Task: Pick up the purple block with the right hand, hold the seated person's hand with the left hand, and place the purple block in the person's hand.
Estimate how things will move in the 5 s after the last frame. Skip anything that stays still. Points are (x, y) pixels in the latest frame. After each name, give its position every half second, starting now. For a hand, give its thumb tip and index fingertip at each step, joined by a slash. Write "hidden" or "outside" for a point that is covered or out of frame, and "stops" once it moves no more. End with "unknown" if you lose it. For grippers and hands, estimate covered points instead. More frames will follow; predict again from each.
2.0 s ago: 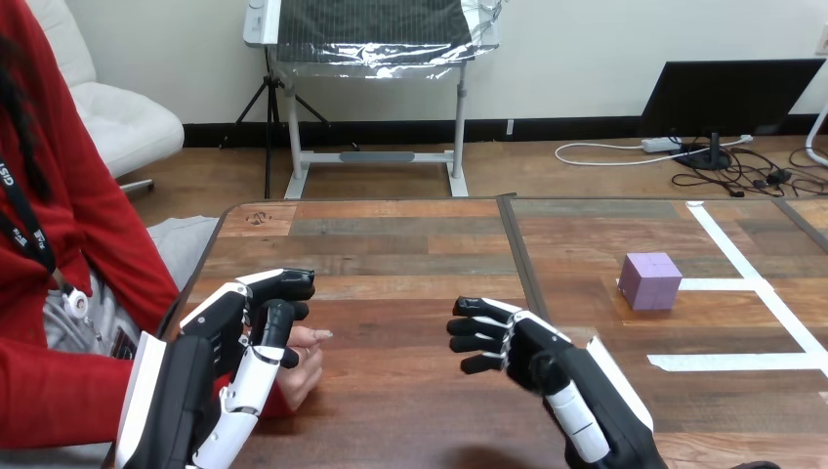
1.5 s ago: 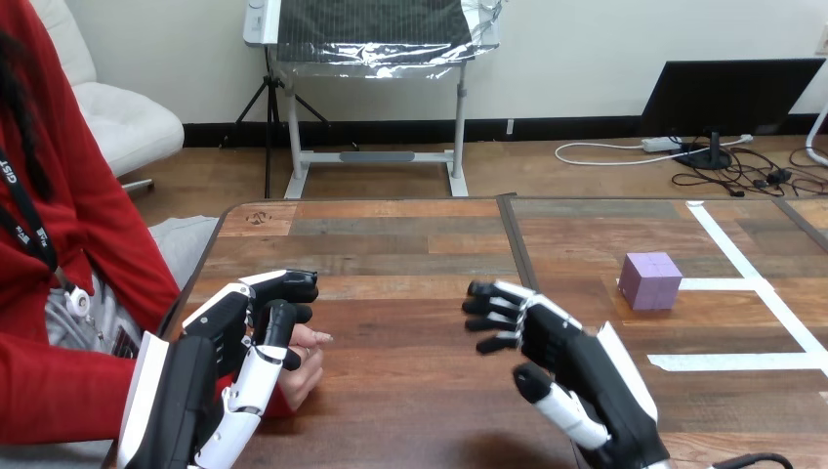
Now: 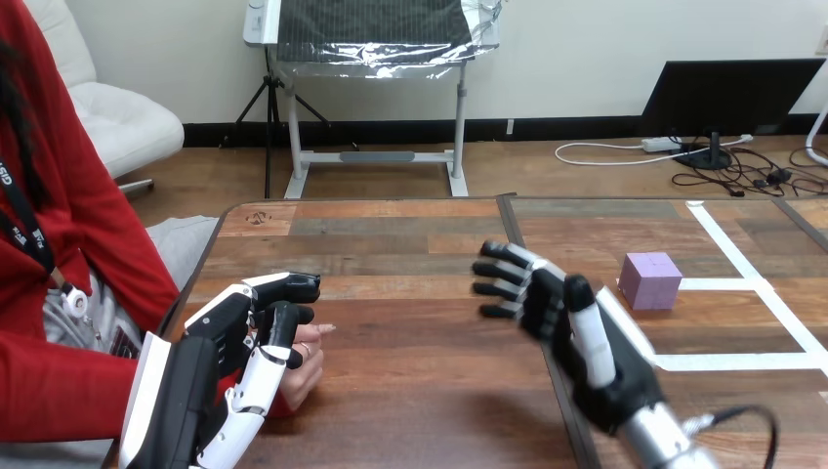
right robot hand: (574, 282)/(484, 247) (560, 256)/(498, 225) (546, 229)/(513, 203) (533, 209)/(526, 185) (525, 216)/(538, 182) (518, 223)/(550, 180) (539, 221)/(580, 183) (572, 215)/(620, 183) (589, 217)/(643, 186) (597, 226)/(654, 199) (605, 236)/(664, 213)

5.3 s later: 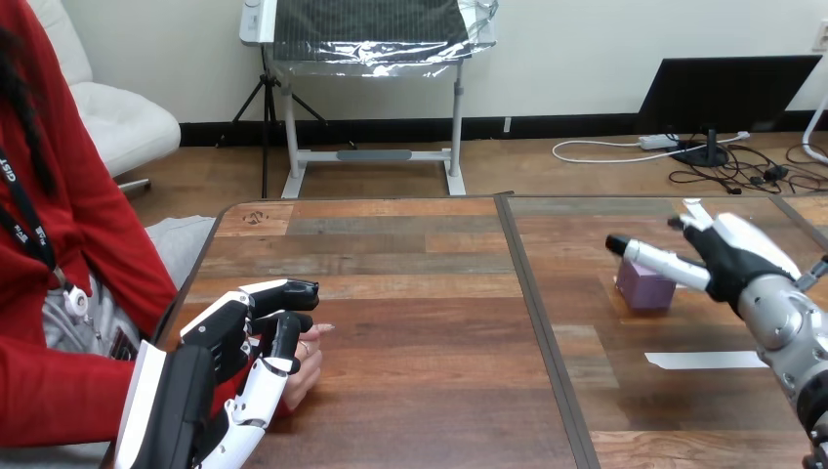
purple block: (646, 280) (644, 279) (640, 278) (635, 276) (630, 276) (625, 277) (619, 283) stops
right robot hand: (609, 241)/(670, 222) (605, 257)/(666, 234) (592, 266)/(649, 243) (582, 272)/(637, 246) (577, 276)/(632, 248) (574, 273)/(626, 251) (573, 268)/(622, 258) (571, 264)/(619, 258) (567, 260)/(617, 256) (566, 250)/(614, 247) (572, 223)/(615, 220)

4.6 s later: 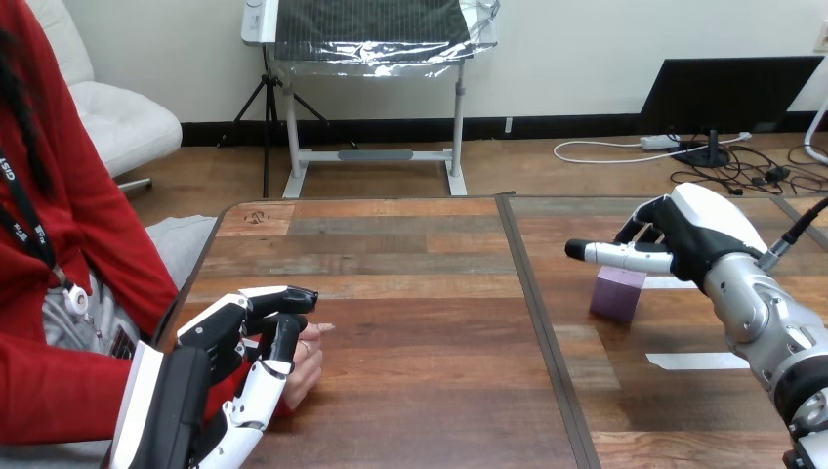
left robot hand: (288, 320)/(316, 297) (291, 321)/(317, 298) (291, 321)/(317, 298) (291, 321)/(317, 298) (293, 322)/(318, 299) (294, 323)/(320, 301) (296, 327)/(320, 304) (291, 330)/(314, 309) (286, 332)/(308, 312) stops
right robot hand: (567, 247)/(613, 245) (573, 216)/(616, 214) (569, 212)/(611, 203) (561, 222)/(606, 195) (556, 237)/(605, 197) (553, 250)/(606, 204) (548, 265)/(601, 214) (544, 281)/(595, 225) (543, 296)/(592, 237) (547, 308)/(593, 248) (560, 318)/(597, 253)

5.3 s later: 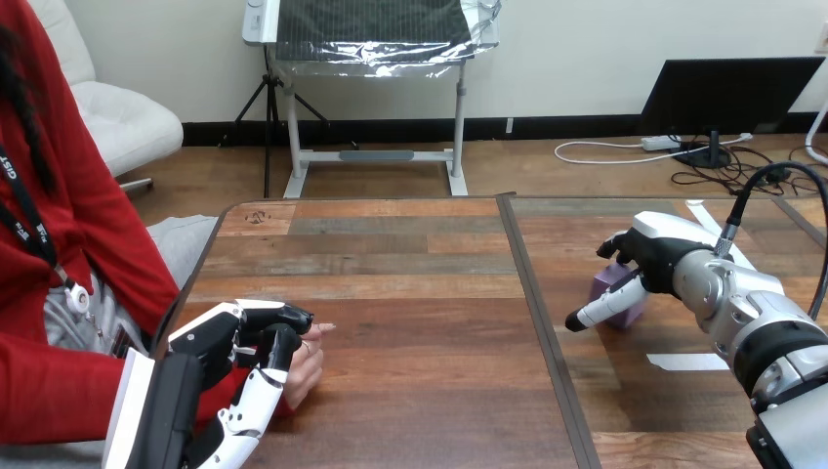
purple block: (620, 295) (616, 304) (614, 308) (613, 308) (614, 311) (615, 314) stops
right robot hand: (569, 324)/(599, 254) (578, 332)/(599, 263) (588, 338)/(598, 268) (593, 339)/(598, 271) (590, 336)/(595, 271) (588, 333)/(593, 272) (589, 333)/(592, 277) (593, 335)/(596, 281) (596, 339)/(600, 285) stops

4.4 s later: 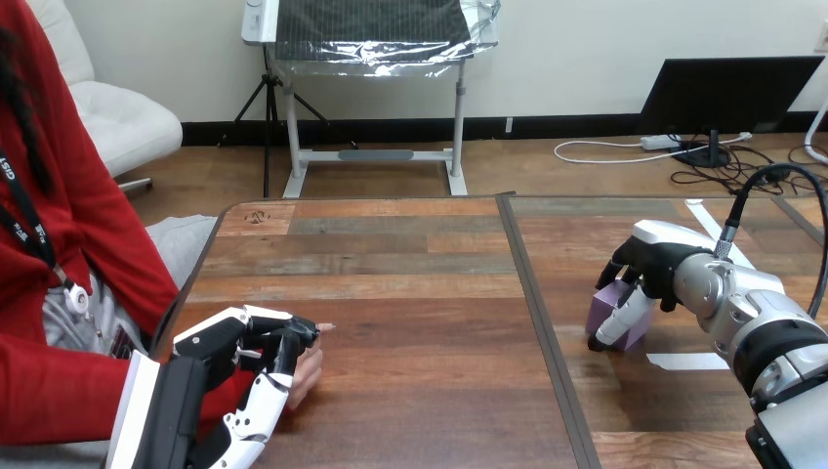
purple block: (618, 316) (618, 316) (618, 316) (622, 319) (632, 326) (635, 333) stops
right robot hand: (593, 345)/(599, 286) (594, 346)/(599, 287) (596, 347)/(599, 288) (597, 345)/(600, 291) (598, 338)/(602, 298) (598, 336)/(604, 299) (598, 334)/(604, 299) (596, 334)/(603, 299) (589, 334)/(600, 292) (580, 333)/(595, 281) (576, 316)/(611, 267)

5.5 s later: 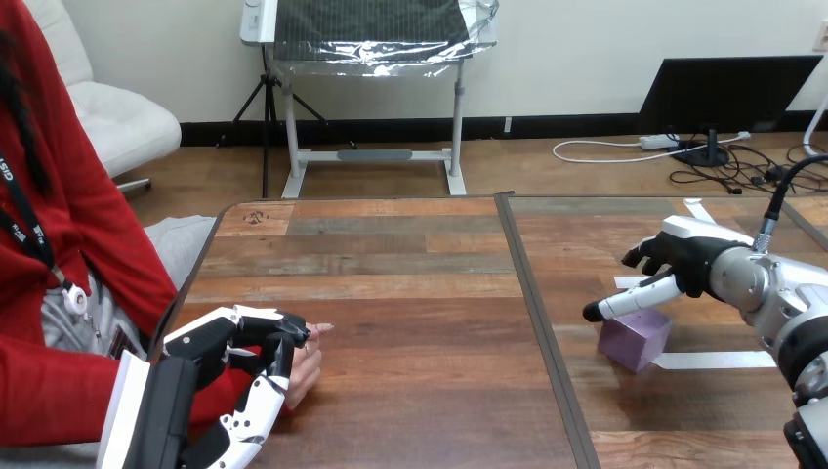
right robot hand: (586, 312)/(624, 262) (593, 315)/(627, 262) (599, 317)/(630, 263) (604, 319)/(629, 262) (608, 337)/(633, 278) (611, 355)/(637, 294) (611, 356)/(638, 297) (614, 359)/(638, 297) (620, 364)/(637, 297) stops

